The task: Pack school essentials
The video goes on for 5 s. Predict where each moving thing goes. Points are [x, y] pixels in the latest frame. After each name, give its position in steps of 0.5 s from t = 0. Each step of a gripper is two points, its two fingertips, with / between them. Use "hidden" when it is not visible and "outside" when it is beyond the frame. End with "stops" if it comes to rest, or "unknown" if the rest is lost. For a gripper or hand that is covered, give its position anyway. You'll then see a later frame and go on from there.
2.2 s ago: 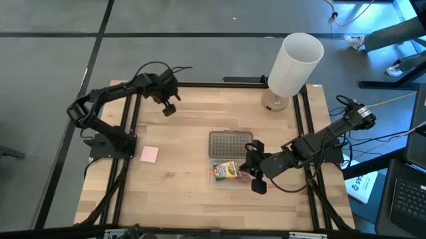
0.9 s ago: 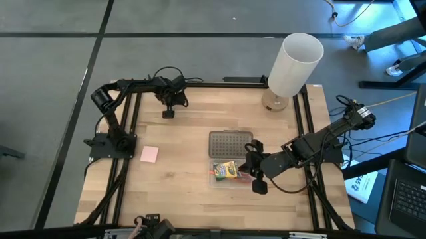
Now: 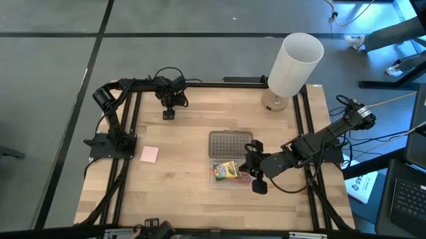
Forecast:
purple pen: hidden hidden [162, 114] [162, 114] [165, 117] [172, 120] [184, 127] [193, 131] hidden hidden hidden
robot's left gripper: [170, 107]/[170, 117] [171, 111]/[171, 116] [171, 113]/[171, 115] [171, 114]/[171, 115] [174, 117]/[174, 117] [182, 119]/[182, 120] [190, 125]/[190, 126] [200, 129]/[200, 130] [211, 142]/[211, 142] [222, 159]/[221, 159] [231, 173]/[231, 174]
robot's right gripper: [239, 171]/[239, 169] [239, 171]/[239, 169] [239, 171]/[239, 169] [239, 171]/[239, 169] [239, 171]/[239, 169] [239, 171]/[239, 169] [239, 171]/[239, 169] [241, 174]/[241, 172] [246, 177]/[246, 175] [251, 183]/[251, 182] [255, 183]/[255, 182]

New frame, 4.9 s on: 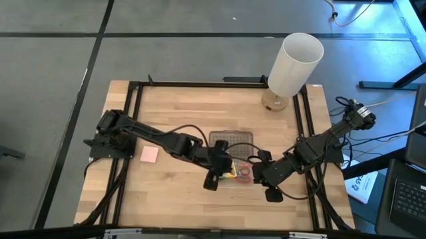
robot's left gripper: [231, 171]/[230, 171] [230, 178]/[230, 179] [230, 180]/[230, 181] [230, 179]/[229, 182] [222, 173]/[222, 178] [189, 156]/[190, 160] [175, 148]/[176, 152] [158, 144]/[161, 147] [157, 151]/[161, 153] [150, 151]/[154, 152] [157, 156]/[161, 158]
robot's right gripper: [254, 184]/[254, 182] [255, 182]/[255, 181] [256, 182]/[255, 181] [256, 182]/[255, 181] [256, 182]/[255, 181] [252, 178]/[251, 176] [249, 177]/[249, 175] [244, 171]/[244, 169] [241, 167]/[241, 165] stops

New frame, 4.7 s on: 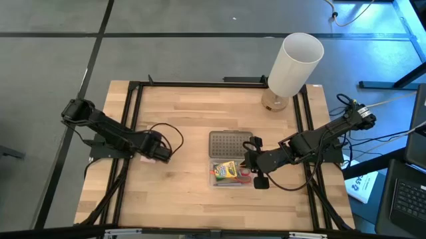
pink sticky note pad: [150, 154] [154, 157] [158, 160] [161, 163] hidden hidden hidden hidden hidden hidden hidden
robot's left gripper: [153, 153]/[157, 155] [167, 162]/[171, 164] [178, 166]/[180, 168] [163, 159]/[166, 161] [163, 160]/[166, 162] [163, 160]/[166, 163] [156, 159]/[168, 167] [157, 159]/[170, 168] stops

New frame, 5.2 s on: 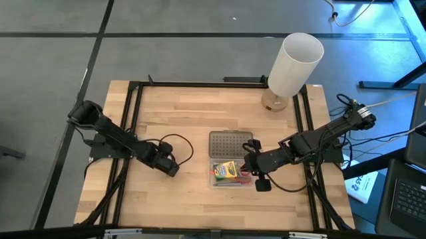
purple pen: [228, 184] [228, 184] [228, 184] [228, 184] [228, 184] [228, 184] [228, 184] [226, 184] [216, 183] [198, 180] [190, 179]
clear pencil case with gray lid: [231, 159] [231, 159] [231, 159] [231, 159] [231, 159] [231, 159] [231, 159] [229, 159] [219, 158] [202, 155] [195, 155]
yellow crayon box: [226, 170] [226, 170] [226, 170] [226, 170] [226, 170] [226, 170] [225, 170] [223, 170] [212, 169] [194, 167] hidden
red-handled scissors: [237, 174] [237, 174] [237, 174] [237, 174] [237, 174] [237, 174] [237, 174] [235, 174] [225, 173] [206, 171] [199, 170]
robot's left gripper: [160, 159]/[173, 167] [159, 159]/[172, 167] [161, 159]/[171, 166] [177, 158]/[184, 168] [202, 151]/[204, 165] [204, 149]/[206, 163] [204, 149]/[206, 163] [204, 148]/[206, 162] [204, 148]/[206, 162] [201, 150]/[203, 164] [198, 155]/[199, 169]
robot's right gripper: [241, 171]/[241, 170] [241, 171]/[241, 170] [241, 171]/[241, 170] [241, 172]/[240, 170] [241, 172]/[240, 170] [257, 170]/[257, 169] [262, 171]/[263, 170] [254, 170]/[255, 169] [243, 172]/[243, 170] [223, 167]/[223, 166] [221, 169]/[221, 167]

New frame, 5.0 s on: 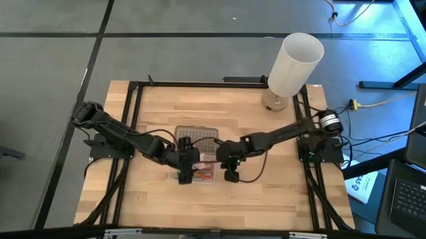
pink sticky note pad: [198, 161] [205, 165] [206, 168] stops
robot's left gripper: [198, 155]/[199, 169] [206, 160]/[205, 174] [207, 162]/[205, 176] [206, 162]/[204, 175] [206, 159]/[204, 176] [197, 148]/[199, 166] [170, 123]/[176, 133] [167, 121]/[168, 123] [171, 124]/[171, 124] [171, 128]/[171, 128] [172, 128]/[172, 128]
robot's right gripper: [221, 169]/[221, 167] [224, 167]/[224, 166] [224, 167]/[224, 166] [224, 167]/[224, 166] [224, 167]/[224, 166] [223, 167]/[223, 166] [223, 167]/[223, 166] [222, 167]/[222, 166] [220, 148]/[220, 147] [223, 131]/[224, 130] [217, 132]/[218, 131]

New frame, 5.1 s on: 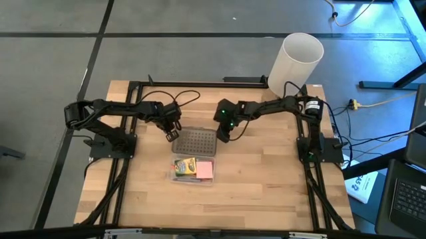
purple pen: [188, 180] [186, 185] [186, 186] [186, 187] [184, 191] [182, 193] [182, 193] [182, 193] [182, 193] [177, 195] [171, 198]
pink sticky note pad: [204, 170] [204, 175] [204, 176] [204, 177] [201, 182] [199, 185] [199, 185] [199, 185] [199, 185] [195, 190] [191, 196]
clear pencil case with gray lid: [193, 156] [192, 161] [192, 162] [192, 163] [191, 166] [191, 169] [191, 169] [191, 169] [191, 169] [190, 172] [188, 175]
yellow crayon box: [185, 167] [184, 174] [184, 175] [184, 175] [182, 178] [180, 181] [180, 181] [180, 181] [180, 181] [178, 183] [175, 186]
red-handled scissors: [198, 171] [197, 177] [197, 178] [197, 179] [194, 183] [192, 186] [192, 186] [192, 186] [192, 186] [189, 190] [185, 194]
robot's left gripper: [172, 128]/[172, 129] [174, 133]/[174, 133] [174, 134]/[174, 134] [174, 134]/[174, 134] [174, 134]/[174, 134] [173, 131]/[173, 131] [170, 134]/[170, 134] [168, 164]/[168, 164] [168, 175]/[168, 175] stops
robot's right gripper: [216, 134]/[217, 133] [215, 136]/[215, 135] [219, 136]/[219, 135] [216, 138]/[216, 137] [214, 144]/[214, 144] [214, 147]/[214, 146] [214, 147]/[214, 146] [214, 146]/[213, 146] [213, 146]/[213, 145] [214, 150]/[214, 149] [214, 154]/[214, 154]

